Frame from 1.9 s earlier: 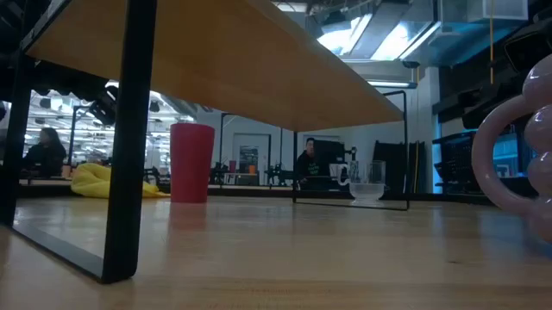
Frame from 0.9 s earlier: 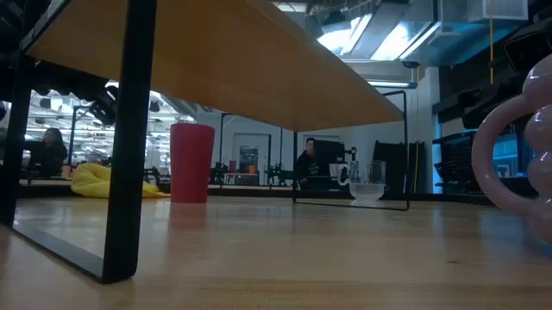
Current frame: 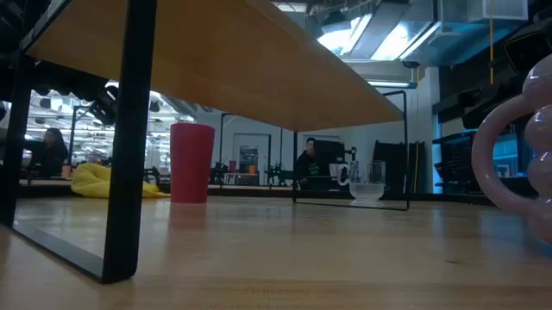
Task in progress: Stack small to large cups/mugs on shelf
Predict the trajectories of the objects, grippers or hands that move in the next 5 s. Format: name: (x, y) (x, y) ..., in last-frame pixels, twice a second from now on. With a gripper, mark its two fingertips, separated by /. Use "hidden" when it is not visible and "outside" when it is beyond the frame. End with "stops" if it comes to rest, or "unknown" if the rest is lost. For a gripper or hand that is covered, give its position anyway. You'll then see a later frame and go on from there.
right gripper: (460, 101)/(464, 123) (453, 92)/(458, 104) (453, 73)/(459, 78) (471, 38)/(477, 42) (487, 16)/(493, 20) outside outside outside outside outside outside

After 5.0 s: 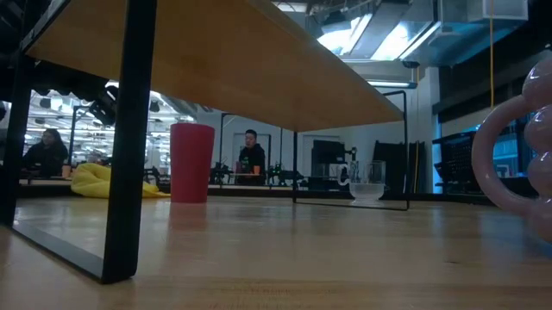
right gripper: outside outside outside outside outside outside outside outside (443, 56)/(452, 59) (408, 60)/(415, 64) (387, 88)/(397, 93)

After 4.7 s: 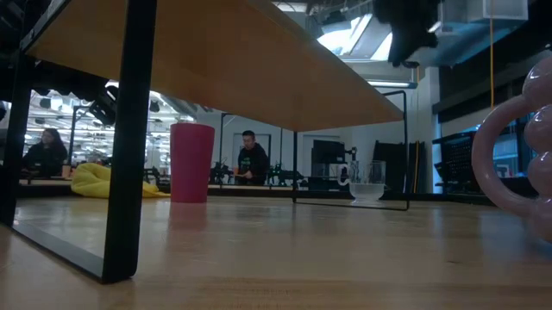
clear glass mug: (365, 183) (365, 183) (365, 183) (365, 183) (367, 178) (369, 172) (368, 157) (353, 104) (338, 52) (332, 32) (333, 35)
right gripper: (390, 62)/(397, 66) (385, 106)/(398, 111) (380, 150)/(398, 155) (377, 170)/(397, 180) (377, 170)/(394, 185) (378, 167)/(391, 185) (376, 154)/(385, 175) (358, 105)/(370, 119) (339, 56)/(355, 64) (333, 36)/(348, 42) (334, 36)/(347, 43)

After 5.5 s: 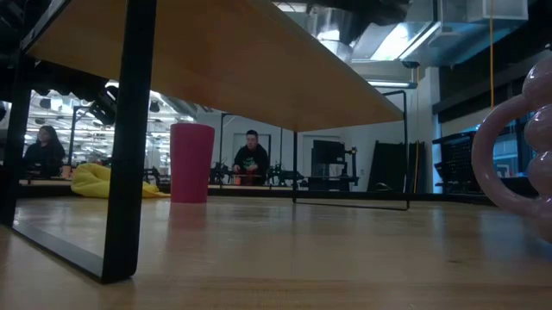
clear glass mug: (333, 37) (333, 46) (334, 55) (333, 58) (332, 62) (331, 65) stops
left gripper: (107, 123)/(120, 118) (107, 123)/(120, 118) (107, 123)/(120, 118) (107, 123)/(120, 118) (107, 123)/(120, 118) (107, 123)/(120, 118) (107, 123)/(120, 118) (107, 123)/(120, 118) (107, 123)/(120, 118) (109, 123)/(122, 118) (121, 121)/(132, 116)
right gripper: (335, 36)/(347, 44) (334, 47)/(348, 54) (334, 59)/(349, 65) (333, 60)/(348, 66) (331, 62)/(347, 66) (327, 59)/(345, 64) (323, 57)/(342, 62) (316, 37)/(324, 44) outside outside outside

